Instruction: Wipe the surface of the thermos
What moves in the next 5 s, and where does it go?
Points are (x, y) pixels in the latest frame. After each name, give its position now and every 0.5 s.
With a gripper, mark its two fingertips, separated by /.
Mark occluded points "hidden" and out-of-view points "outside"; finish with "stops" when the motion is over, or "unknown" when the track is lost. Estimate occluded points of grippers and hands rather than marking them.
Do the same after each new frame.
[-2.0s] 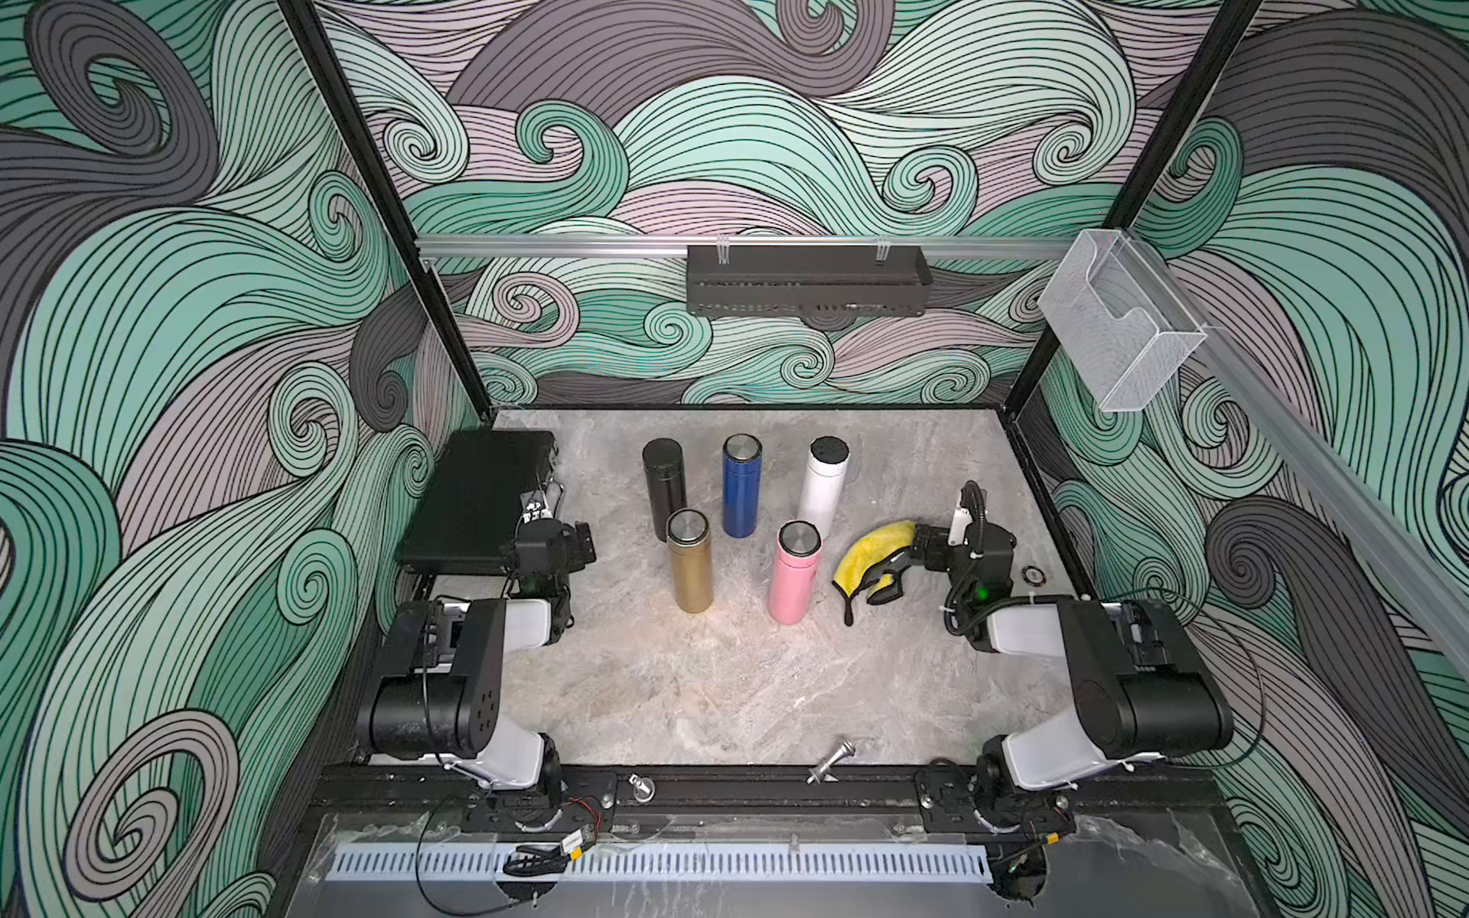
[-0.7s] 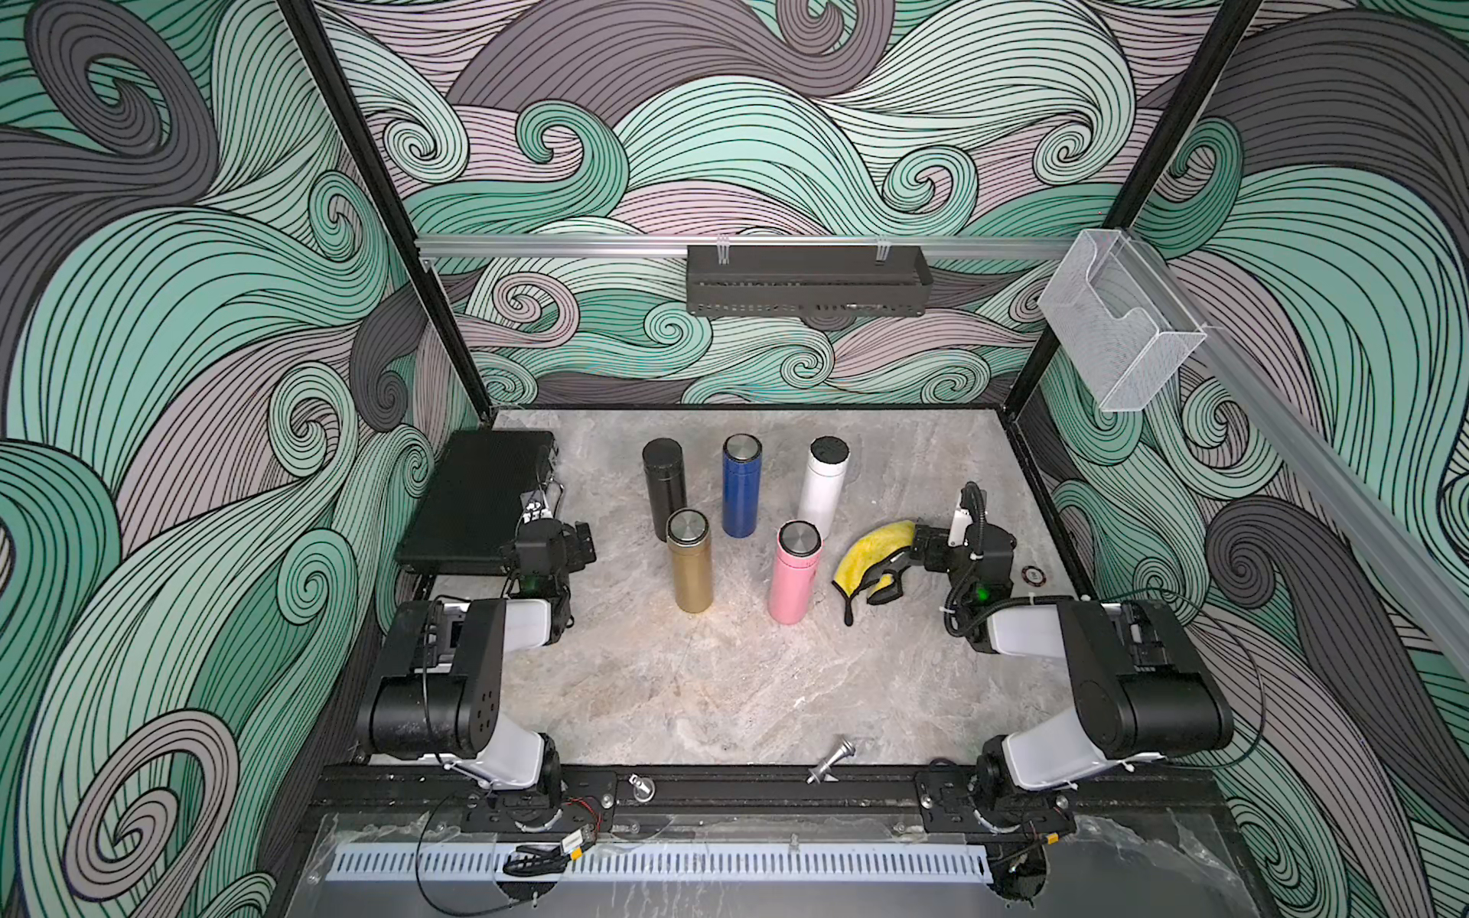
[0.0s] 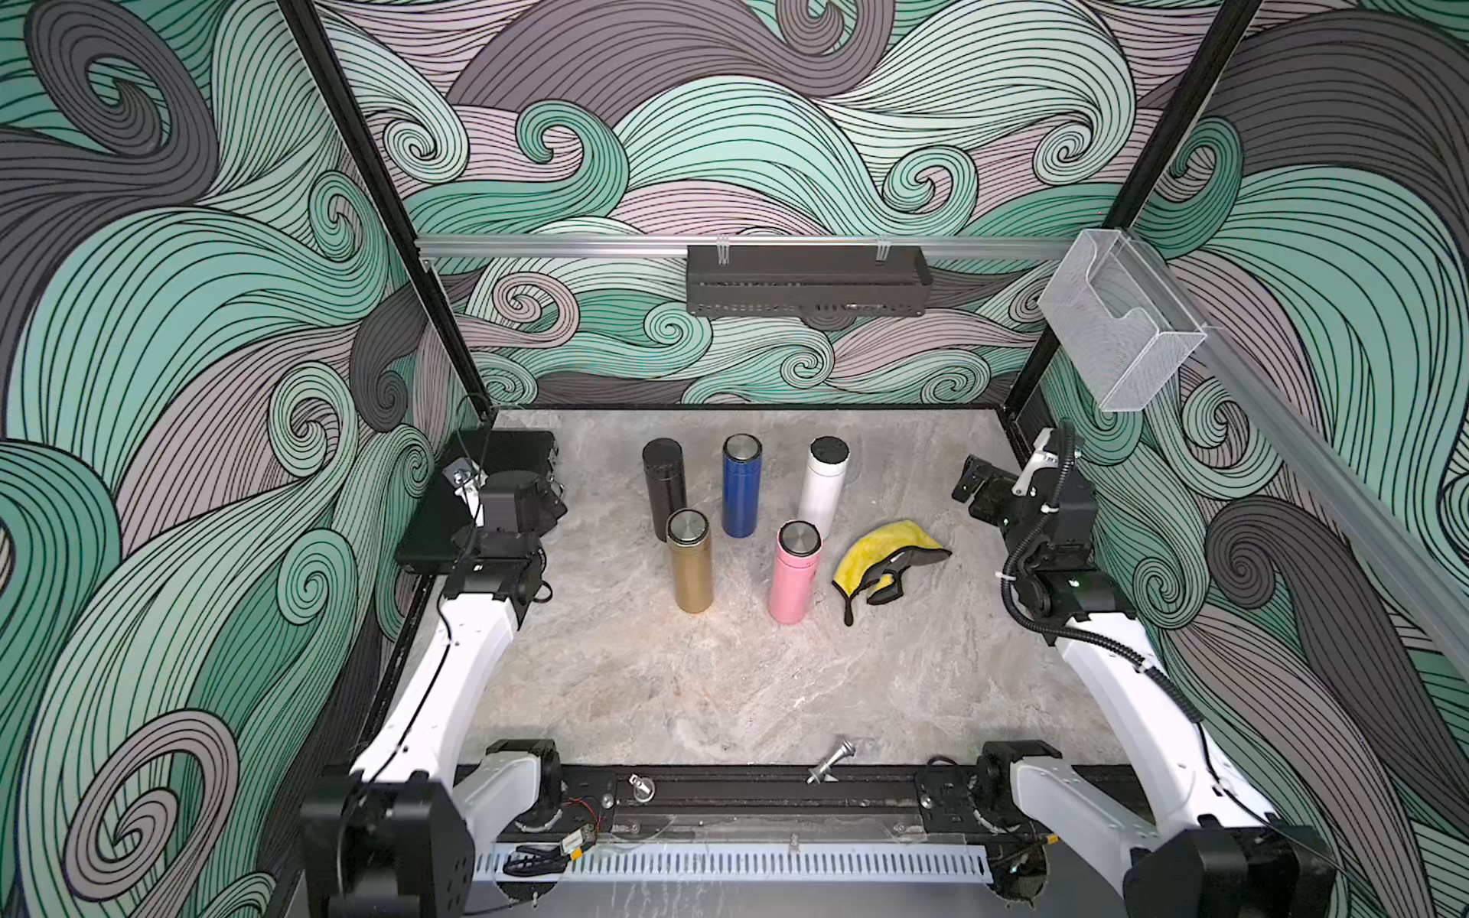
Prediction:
left gripper: (551, 480)/(565, 509) (579, 514)/(596, 552) (645, 522)/(653, 564) (708, 530)/(708, 576) (717, 527)/(716, 573) (722, 530)/(718, 576) (721, 533)/(717, 579) (716, 535)/(712, 579) (709, 535)/(704, 575) (699, 545)/(692, 586) (694, 549)/(688, 590)
right gripper: (969, 459)/(955, 496) (950, 506)/(935, 543) (941, 522)/(928, 560) (932, 537)/(920, 576) (926, 536)/(915, 574) (922, 536)/(910, 574) (920, 535)/(909, 574) (920, 535)/(909, 574) (919, 534)/(908, 573) (899, 519)/(891, 562) (877, 521)/(873, 561)

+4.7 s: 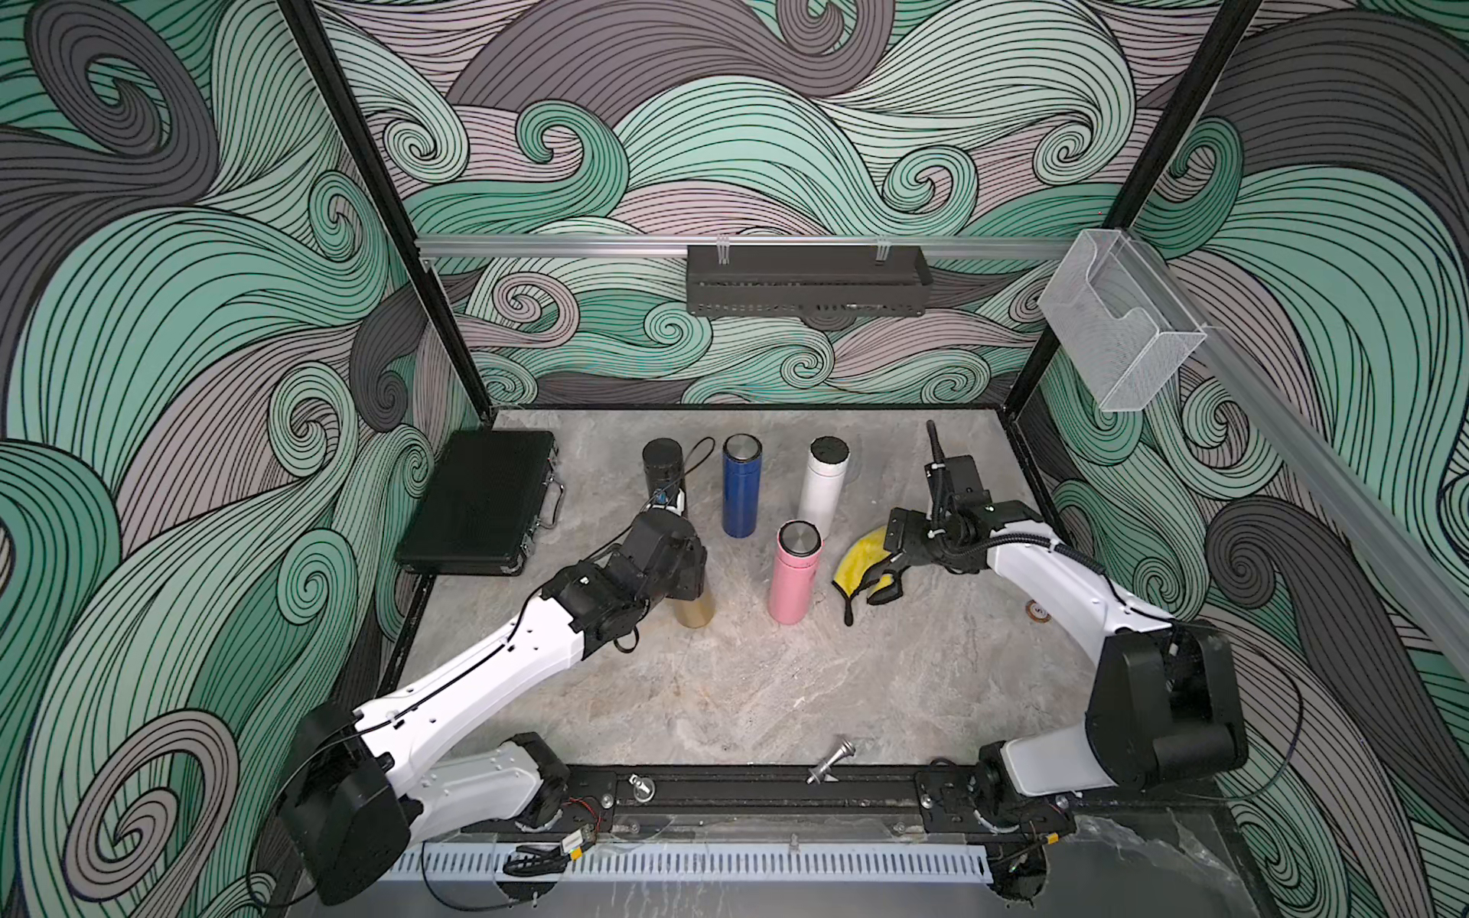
gold thermos: (682, 578) (680, 580) (679, 581) (677, 581) (676, 554) (669, 539) (661, 538) (658, 538) (655, 535) (650, 530) (643, 528)
yellow cloth with black trim: (884, 565) (880, 566) (890, 573) (909, 584) (902, 579) (801, 573) (708, 570) (698, 578) (698, 584) (667, 571) (656, 585)
left gripper: (695, 549)/(689, 590) (694, 549)/(687, 590) (692, 549)/(686, 590) (691, 549)/(684, 590) (686, 525)/(678, 568) (673, 507)/(665, 552) (661, 504)/(653, 550) (658, 505)/(648, 551) (655, 502)/(643, 548) (648, 495)/(634, 541) (640, 493)/(627, 539)
right gripper: (893, 514)/(886, 558) (868, 524)/(866, 563) (875, 537)/(874, 570) (903, 553)/(901, 579) (899, 562)/(903, 581) (800, 562)/(806, 578) (707, 557)/(711, 573) (694, 566)/(699, 582) (691, 572)/(698, 588) (662, 557)/(669, 573) (650, 567)/(656, 583)

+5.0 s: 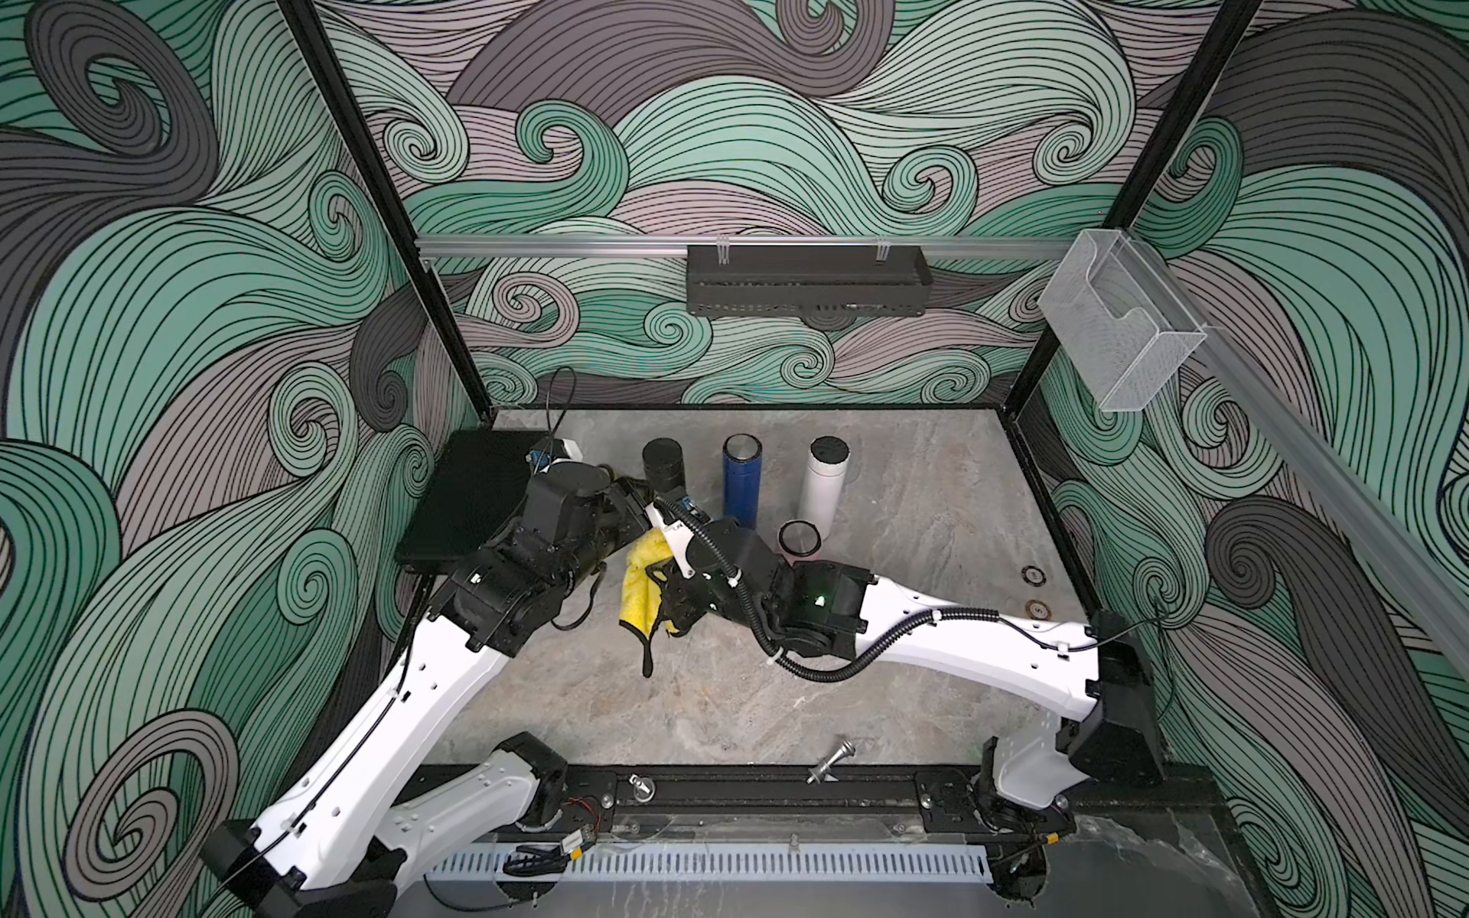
gold thermos: (643, 528) (639, 529) (636, 530) (652, 532) (661, 538) (672, 566) (686, 600) (676, 603) (660, 597) (645, 590) (651, 583)
yellow cloth with black trim: (656, 585) (679, 573) (702, 560) (705, 556) (711, 561) (710, 558) (710, 540) (712, 563) (677, 599) (643, 636) (653, 645)
left gripper: (640, 493)/(627, 539) (638, 501)/(621, 546) (636, 509)/(615, 553) (656, 525)/(632, 560) (669, 540)/(643, 569) (681, 567)/(648, 586) (696, 593)/(655, 604) (686, 588)/(648, 607) (669, 577)/(638, 605) (652, 567)/(629, 604) (659, 558)/(636, 595)
right gripper: (650, 567)/(656, 583) (673, 557)/(678, 570) (695, 546)/(700, 558) (694, 543)/(699, 555) (698, 549)/(702, 560) (698, 544)/(704, 556) (700, 527)/(706, 539) (704, 552)/(708, 565) (675, 591)/(678, 606) (645, 629)/(647, 647) (652, 639)/(655, 658)

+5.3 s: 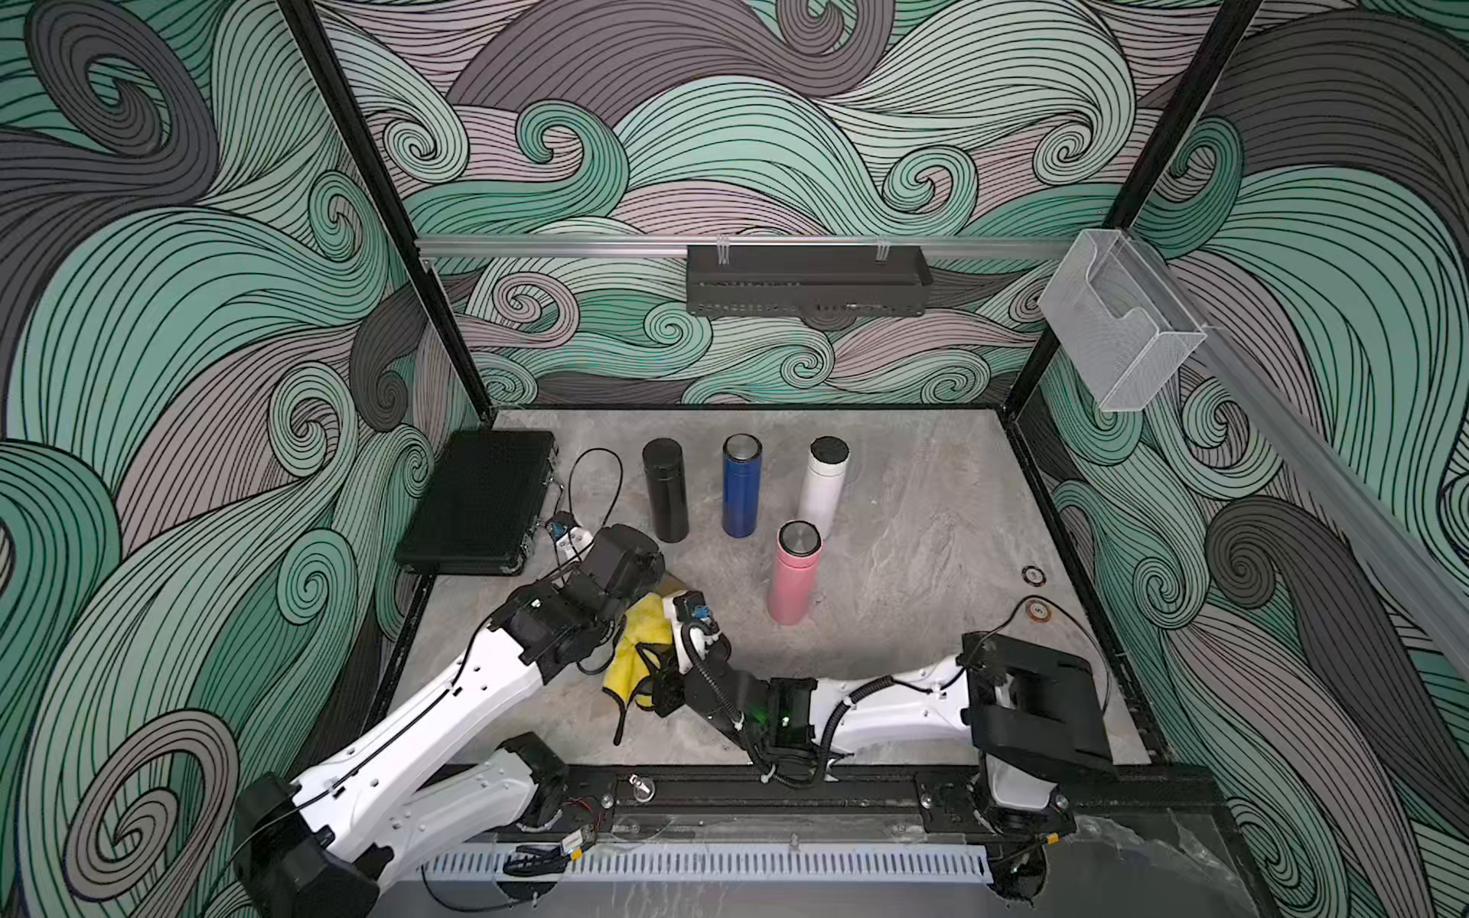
gold thermos: (654, 581) (656, 574) (656, 573) (656, 572) (656, 566) (667, 584) (684, 598) stops
yellow cloth with black trim: (640, 652) (656, 659) (675, 658) (694, 657) (688, 641) (717, 622) (725, 539) (679, 534) (682, 558) (692, 588) (695, 592)
left gripper: (659, 555)/(636, 592) (654, 549)/(631, 585) (655, 549)/(632, 585) (656, 549)/(633, 585) (659, 544)/(637, 580) (675, 561)/(647, 592) (697, 585)/(665, 610) (701, 587)/(671, 607) (695, 594)/(663, 613) stops
right gripper: (638, 645)/(643, 663) (652, 652)/(656, 670) (671, 651)/(675, 669) (689, 650)/(694, 668) (684, 629)/(689, 646) (711, 609)/(715, 622) (721, 526)/(726, 540) (669, 524)/(676, 537) (675, 545)/(682, 560) (678, 577)/(685, 588) (682, 582)/(689, 593)

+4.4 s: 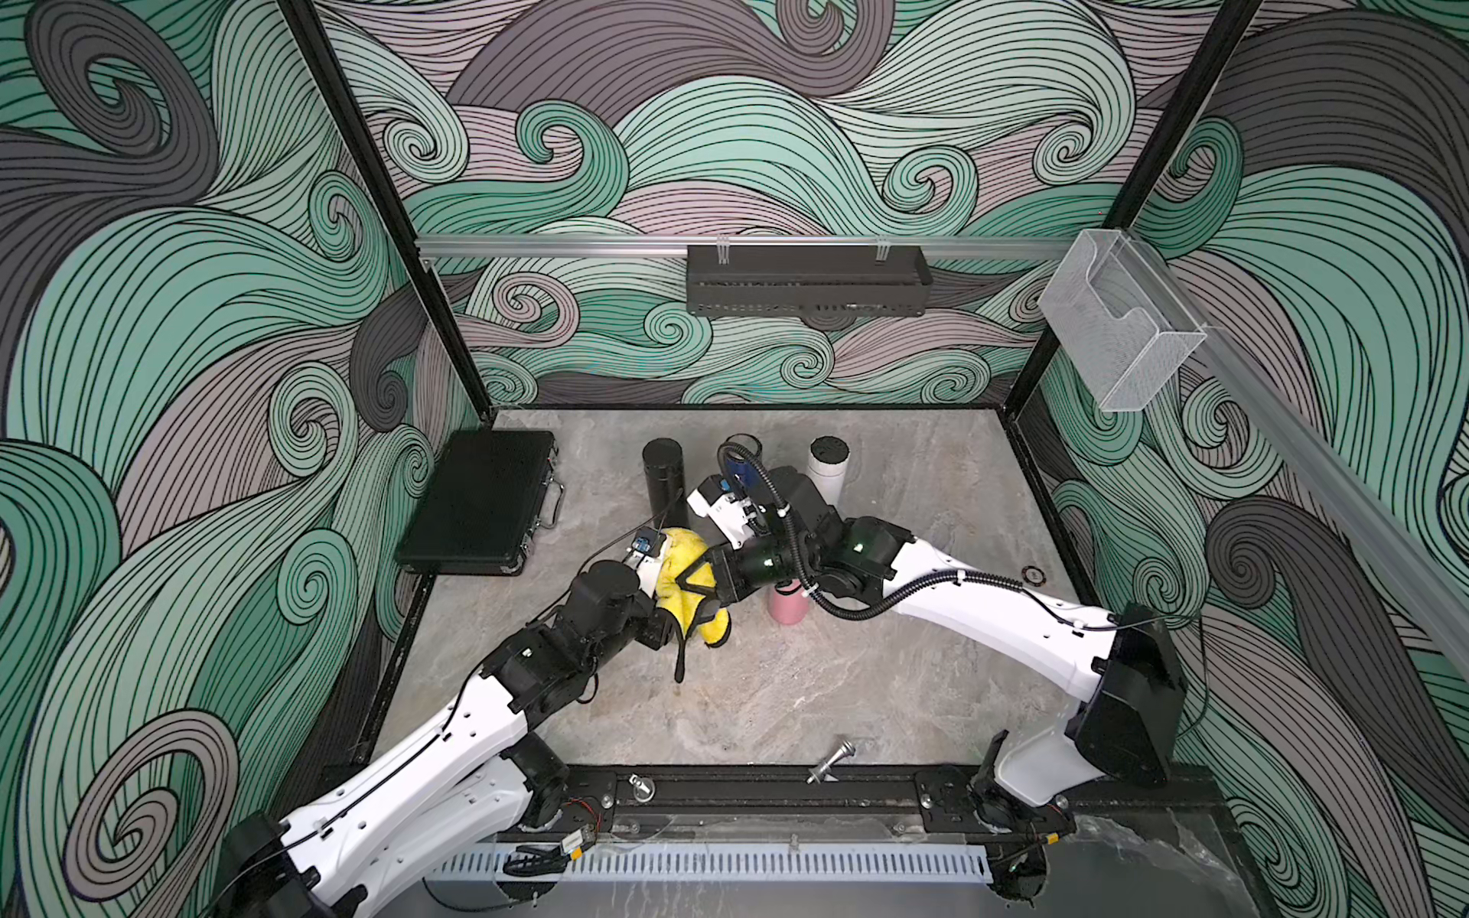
yellow cloth with black trim: (691, 588) (695, 591) (699, 595) (702, 599) (732, 596) (756, 587) (760, 585) (748, 575) (720, 555) (696, 544) (675, 539)
right gripper: (677, 576)/(684, 588) (681, 581)/(688, 592) (685, 585)/(692, 597) (689, 590)/(695, 601) (719, 586)/(725, 598) (745, 573)/(752, 585) (748, 571)/(755, 583) (734, 565)/(741, 577) (709, 543)/(716, 554) (685, 535)/(692, 546) (663, 530)/(670, 542)

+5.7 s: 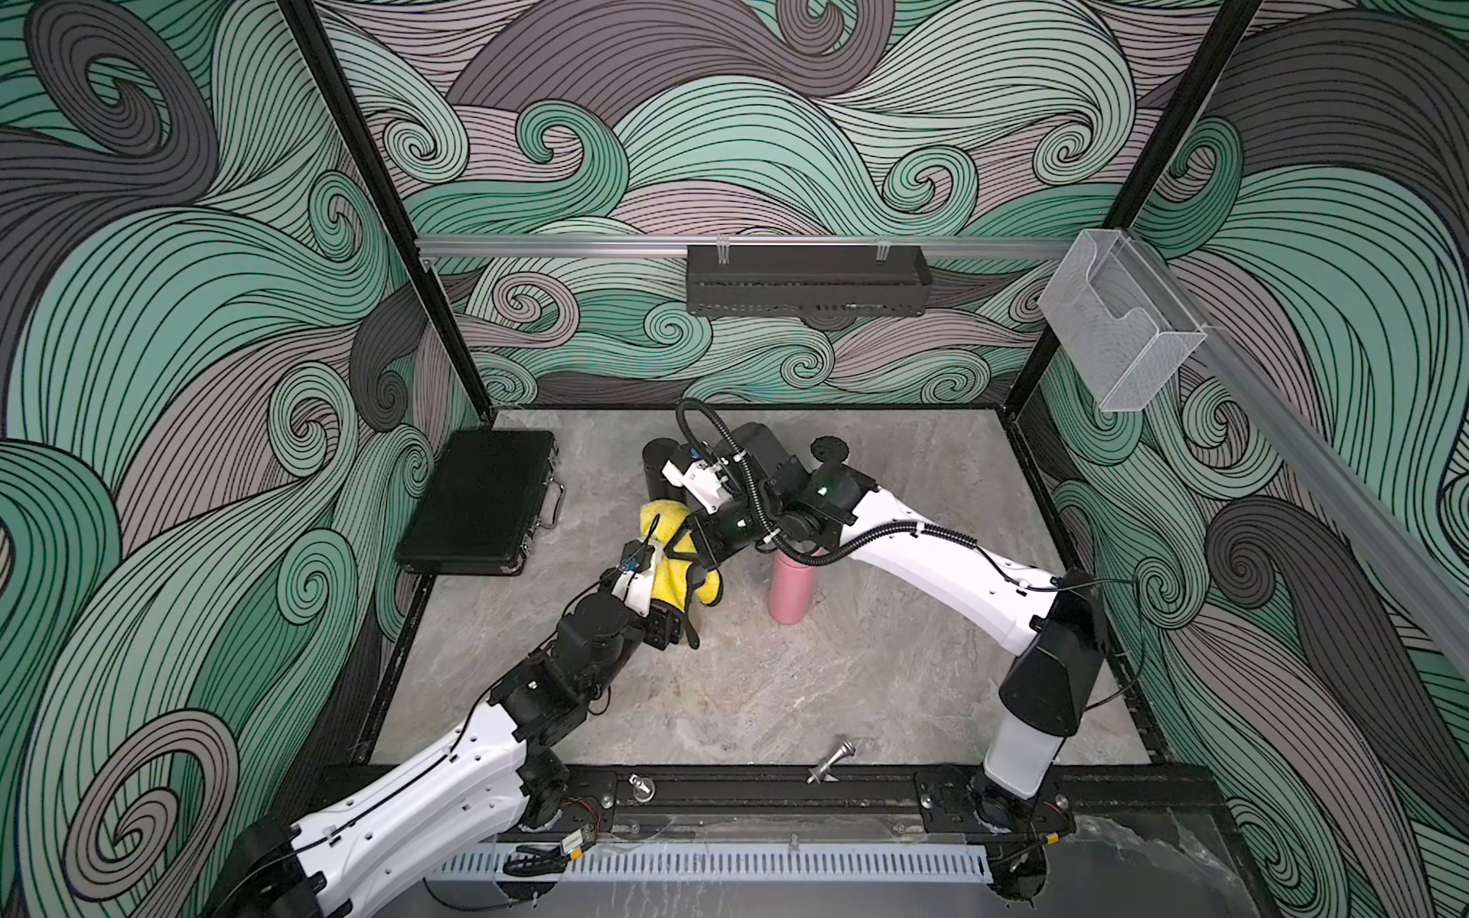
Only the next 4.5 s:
gold thermos: (675, 597) (675, 597) (675, 597) (675, 597) (675, 595) (675, 594) (668, 585) (642, 565) (613, 552) (598, 542)
yellow cloth with black trim: (679, 555) (654, 530) (667, 538) (679, 546) (700, 528) (733, 526) (762, 536) (767, 550) (746, 559) (705, 581)
left gripper: (693, 597)/(656, 606) (695, 588)/(656, 604) (695, 591)/(656, 604) (695, 594)/(656, 604) (698, 589)/(658, 597) (700, 576)/(659, 588) (687, 559)/(648, 576) (643, 534)/(610, 567) (593, 513)/(572, 565) (568, 506)/(561, 565)
right gripper: (666, 544)/(673, 555) (643, 521)/(650, 532) (654, 527)/(661, 538) (666, 532)/(673, 544) (687, 517)/(694, 528) (722, 513)/(728, 524) (754, 522)/(758, 533) (761, 536)/(766, 548) (741, 544)/(745, 556) (699, 564)/(704, 578)

